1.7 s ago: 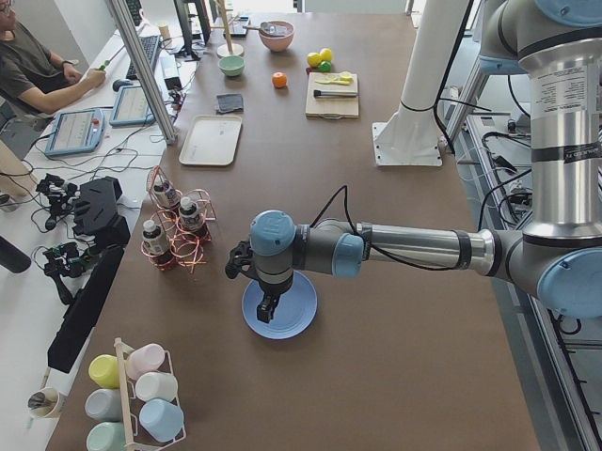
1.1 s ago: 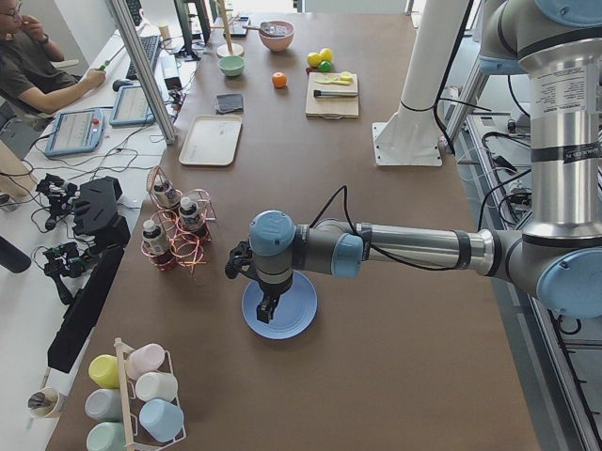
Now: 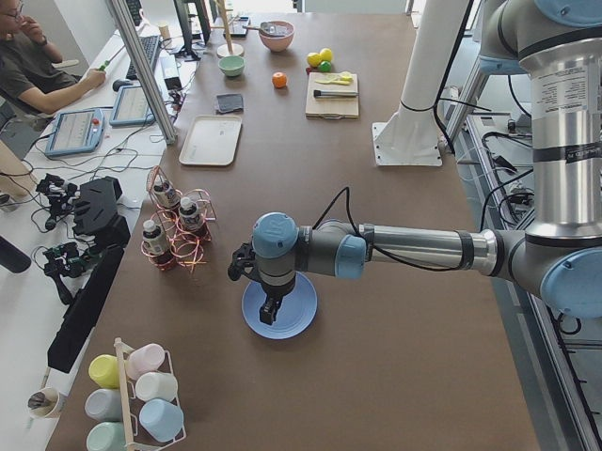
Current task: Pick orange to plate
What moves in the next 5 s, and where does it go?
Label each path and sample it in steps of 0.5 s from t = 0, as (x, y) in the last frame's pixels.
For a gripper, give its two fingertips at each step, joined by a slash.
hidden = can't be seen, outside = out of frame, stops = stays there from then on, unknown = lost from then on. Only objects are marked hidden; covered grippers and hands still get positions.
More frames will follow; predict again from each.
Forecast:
robot's left gripper: (272, 318)/(286, 288) (271, 318)/(286, 288) (274, 321)/(288, 290) (270, 327)/(284, 296) (255, 336)/(268, 306) (257, 340)/(269, 311) (261, 338)/(272, 311) (262, 343)/(273, 317) (265, 346)/(274, 323) (265, 347)/(273, 326) (268, 340)/(271, 333)

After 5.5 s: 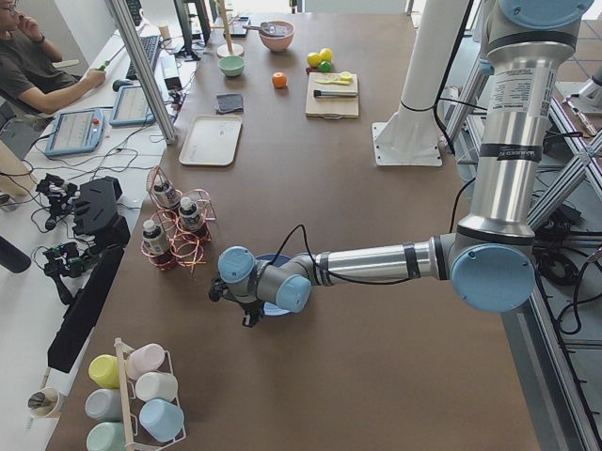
blue plate: (273, 285) (269, 213) (271, 157) (287, 140) (295, 138) stops
orange fruit: (279, 80) (279, 80) (279, 80) (279, 80) (279, 80) (279, 80) (279, 80) (282, 88) (286, 103) (290, 119) (295, 126)
robot's left gripper: (259, 313)/(260, 311) (254, 236)/(255, 235) (274, 174)/(274, 173) (288, 158)/(288, 157) (296, 157)/(296, 156) (297, 157)/(298, 151) (296, 160)/(297, 143) (294, 159)/(295, 142) (281, 162)/(282, 145) (257, 196)/(261, 177) (250, 212)/(255, 193)
robot's right gripper: (292, 12)/(290, 5) (283, 19)/(280, 13) (277, 38)/(275, 32) (275, 59)/(274, 51) (276, 70)/(274, 61) (276, 76)/(274, 66) (276, 81)/(274, 72) (274, 82)/(273, 75) (271, 90)/(272, 83) (282, 121)/(284, 113) (289, 134)/(291, 125)

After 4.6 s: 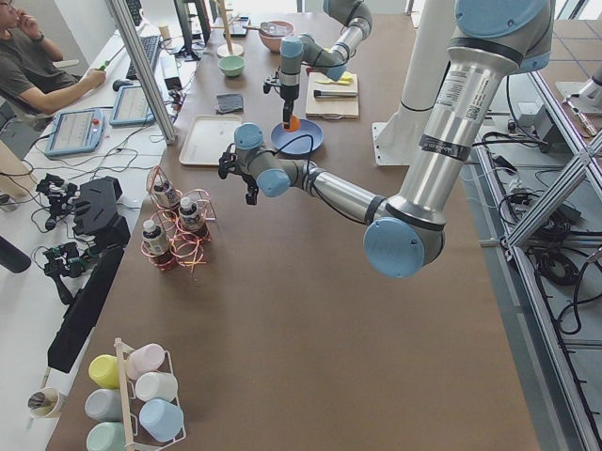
orange fruit: (292, 123) (296, 127) (301, 131) (305, 134) stops
robot's left gripper: (254, 203)/(258, 184) (249, 212)/(255, 193) (248, 214)/(253, 194) (248, 213)/(253, 193) (242, 227)/(249, 206) (236, 262)/(246, 238) (244, 307)/(256, 276) (248, 314)/(260, 282) (249, 316)/(261, 285) stops
robot's right gripper: (285, 127)/(287, 119) (289, 135)/(291, 126) (296, 139)/(297, 130) (298, 140)/(299, 128) (282, 99)/(284, 90) (279, 42)/(278, 34) (296, 13)/(293, 6) (300, 8)/(297, 1) stops

